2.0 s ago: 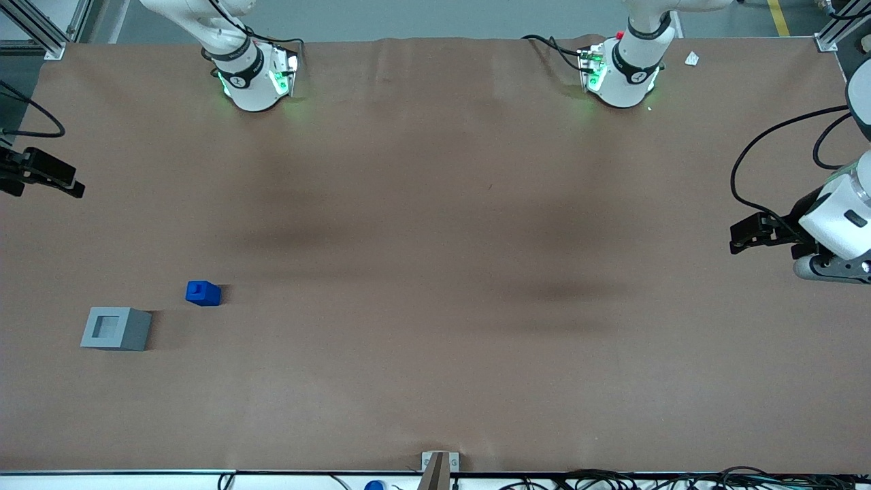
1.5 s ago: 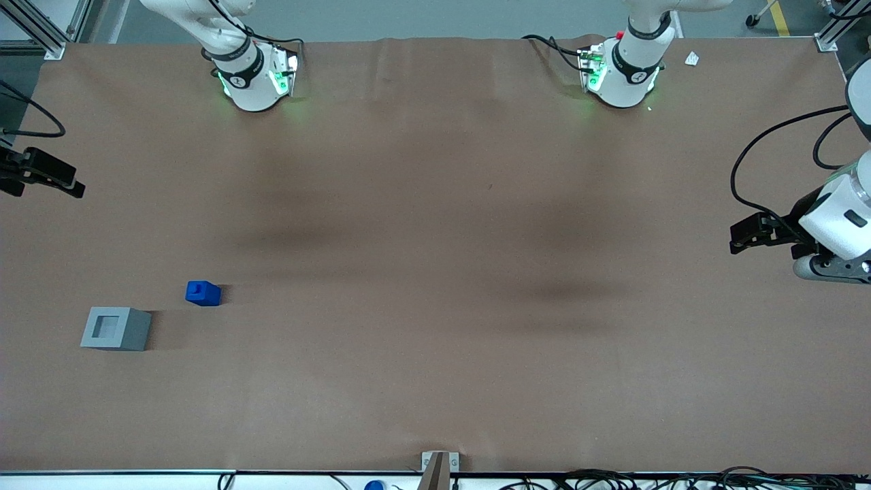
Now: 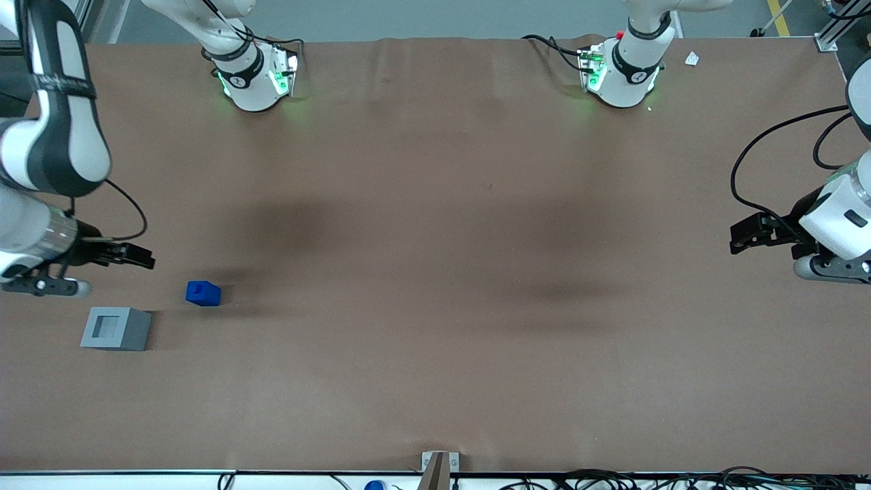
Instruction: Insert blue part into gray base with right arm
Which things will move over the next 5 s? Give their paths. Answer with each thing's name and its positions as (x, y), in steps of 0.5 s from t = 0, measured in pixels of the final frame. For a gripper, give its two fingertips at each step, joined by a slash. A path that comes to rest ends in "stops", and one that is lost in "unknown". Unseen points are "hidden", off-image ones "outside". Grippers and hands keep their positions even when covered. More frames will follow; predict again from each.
blue part: (203, 293) (203, 293) (203, 293) (203, 293) (203, 293) (201, 293) (199, 293) (196, 293) (164, 292) (132, 291) (106, 294)
gripper: (112, 262)/(152, 264) (157, 286)/(195, 285) (168, 291)/(205, 290) (175, 292)/(211, 291) (180, 294)/(214, 293) (188, 294)/(212, 293) (191, 294)/(210, 294) (185, 293)/(204, 293) (155, 292)/(174, 292) (121, 290)/(142, 290) (92, 292)/(113, 293)

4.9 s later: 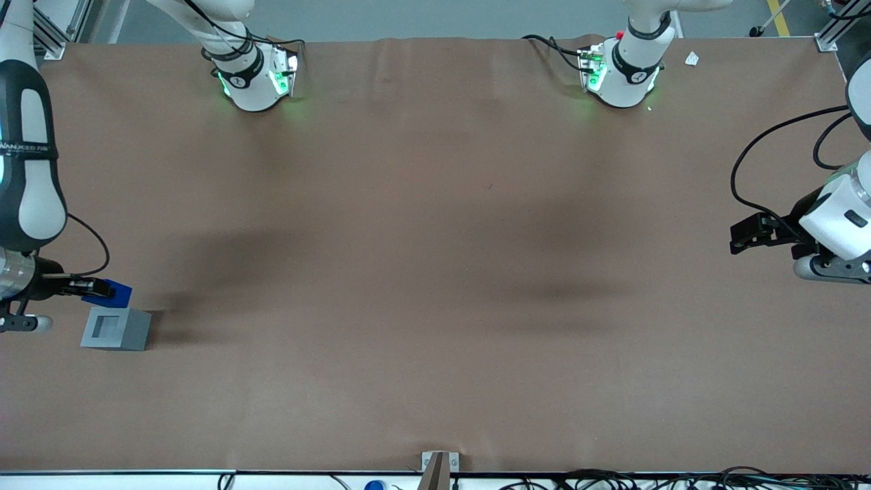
blue part: (106, 293) (102, 300) (92, 312) (93, 317) stops
gripper: (94, 293)/(115, 294) (90, 300)/(110, 301) (80, 314)/(101, 314) (77, 320)/(98, 319) stops

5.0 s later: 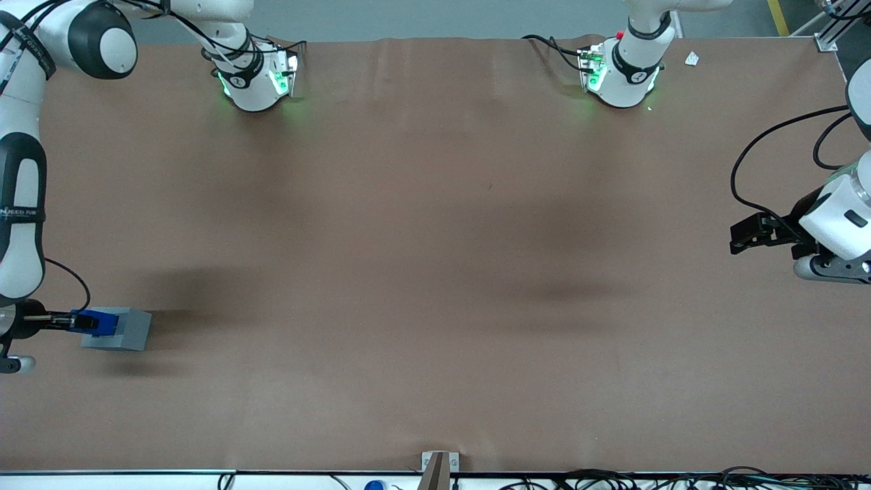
gripper: (79, 323)/(99, 324) (81, 323)/(101, 324) (81, 324)/(101, 324) (85, 325)/(105, 326) (86, 326)/(106, 327) (86, 326)/(106, 327) (78, 327)/(108, 329) (68, 327)/(105, 329) (50, 320)/(89, 321) (20, 291)/(63, 292) (47, 242)/(97, 241)

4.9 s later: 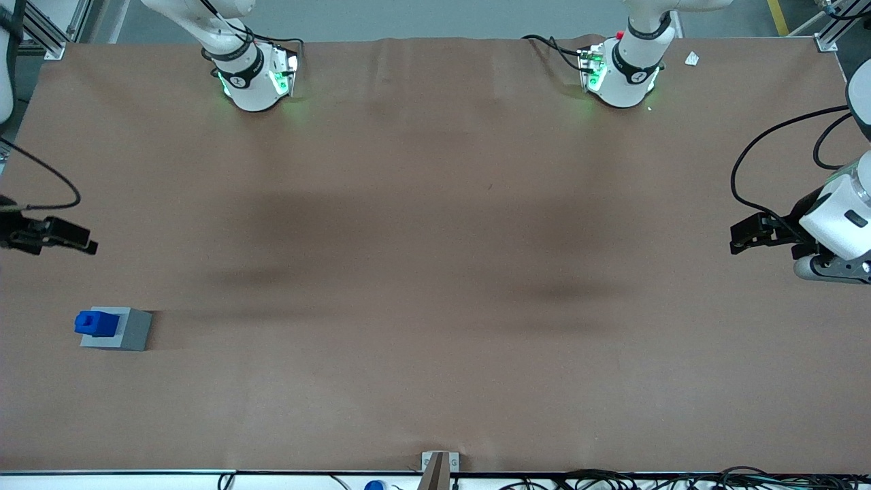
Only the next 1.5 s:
gripper: (44, 250)/(94, 249) (38, 196)/(91, 197) (52, 186)/(105, 186) (59, 173)/(111, 174)

